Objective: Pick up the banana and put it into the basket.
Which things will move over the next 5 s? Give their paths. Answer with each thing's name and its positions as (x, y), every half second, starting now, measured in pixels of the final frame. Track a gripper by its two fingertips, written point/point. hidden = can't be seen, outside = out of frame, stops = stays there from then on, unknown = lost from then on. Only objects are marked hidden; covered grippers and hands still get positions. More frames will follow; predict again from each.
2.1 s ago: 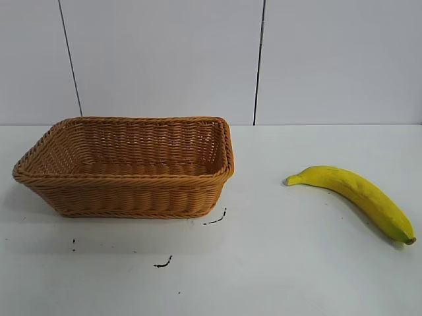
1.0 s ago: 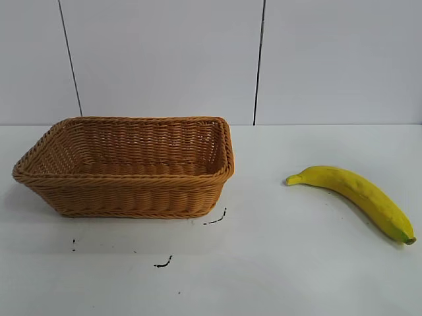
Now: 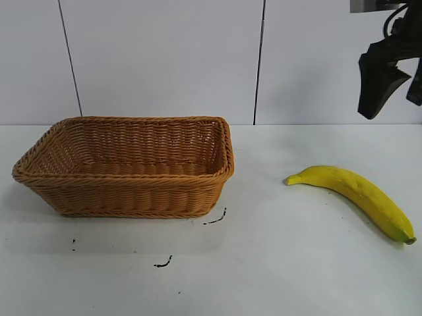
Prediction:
yellow banana: (360, 194) (360, 194) (360, 194) (360, 194) (359, 160) (358, 97) (336, 47) (241, 48) (143, 80) (127, 117) (125, 147)
robot's right gripper: (374, 109)/(408, 101) (360, 131)/(391, 122) (341, 184)/(371, 176) (339, 198)/(368, 190) (353, 195)/(367, 190) (354, 98)/(369, 95) (340, 45)/(354, 41) (229, 52)/(239, 44) (126, 91)/(134, 78) (116, 128)/(123, 115) (124, 150)/(131, 137)

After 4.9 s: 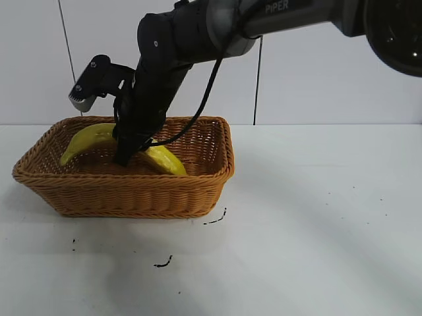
yellow banana: (123, 145) (133, 157) (138, 163) stops
robot's right gripper: (124, 151)/(131, 137) (118, 153)/(135, 128) (124, 82)/(155, 67) (220, 67)/(251, 64) (343, 60)/(375, 60) (368, 67)/(401, 68) (386, 81)/outside outside outside outside outside

